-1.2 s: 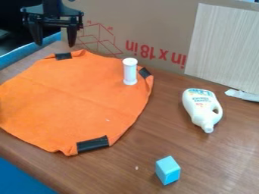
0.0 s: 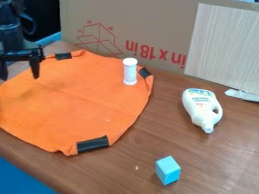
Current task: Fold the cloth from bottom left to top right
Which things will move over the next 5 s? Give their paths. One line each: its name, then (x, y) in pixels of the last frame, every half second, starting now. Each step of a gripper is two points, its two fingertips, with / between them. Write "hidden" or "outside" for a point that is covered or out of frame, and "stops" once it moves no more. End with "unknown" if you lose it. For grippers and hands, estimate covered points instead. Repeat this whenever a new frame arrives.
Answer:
orange cloth: (74, 100) (74, 100) (74, 100) (74, 100) (74, 100) (74, 100) (74, 100) (81, 99) (92, 97) (101, 92) (108, 84)
robot gripper: (4, 80)/(36, 79) (3, 88)/(22, 86) (1, 96)/(7, 93) (0, 100)/(0, 97) (0, 104)/(0, 100) (0, 111)/(4, 107) (0, 111)/(2, 108) (11, 87)/(16, 85) (44, 61)/(53, 59) (85, 53)/(93, 51) (117, 46)/(123, 45)

